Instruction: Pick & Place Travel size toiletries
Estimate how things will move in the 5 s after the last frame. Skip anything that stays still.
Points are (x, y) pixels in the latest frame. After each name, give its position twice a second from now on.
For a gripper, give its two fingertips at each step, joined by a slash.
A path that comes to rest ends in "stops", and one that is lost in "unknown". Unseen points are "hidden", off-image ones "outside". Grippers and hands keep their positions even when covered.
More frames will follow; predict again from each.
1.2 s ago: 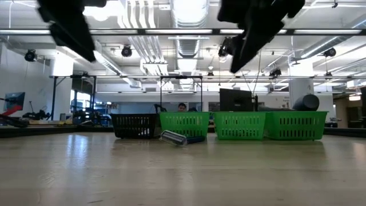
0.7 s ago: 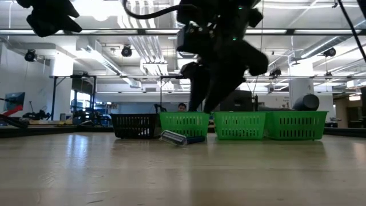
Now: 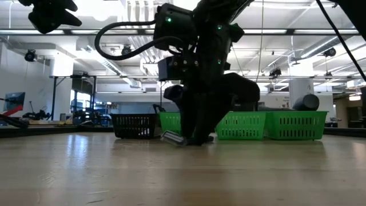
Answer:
blue-handled razor: (186, 138) (203, 136) (231, 72) hidden hidden hidden hidden hidden hidden hidden hidden
robot's left gripper: (81, 26)/(78, 12) (81, 25)/(78, 12) (81, 26)/(78, 12) (81, 26)/(78, 13) (85, 38)/(86, 28) (39, 76)/(52, 74) outside/(11, 97) (18, 112)/(34, 108) stops
robot's right gripper: (198, 145)/(187, 142) (205, 140)/(204, 139) (225, 71)/(227, 72) (234, 108)/(237, 109) (230, 108)/(242, 112) (224, 85)/(243, 90) (205, 54)/(221, 63) (191, 14)/(202, 26) outside (269, 8)/(270, 15) (300, 28)/(306, 28)

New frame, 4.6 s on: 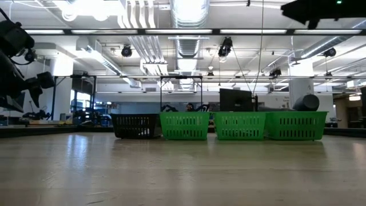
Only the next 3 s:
robot's right gripper: (278, 7)/(279, 13) (305, 42)/(312, 42) (310, 58)/(315, 59) (308, 68)/(311, 69) (308, 71)/(310, 72) stops

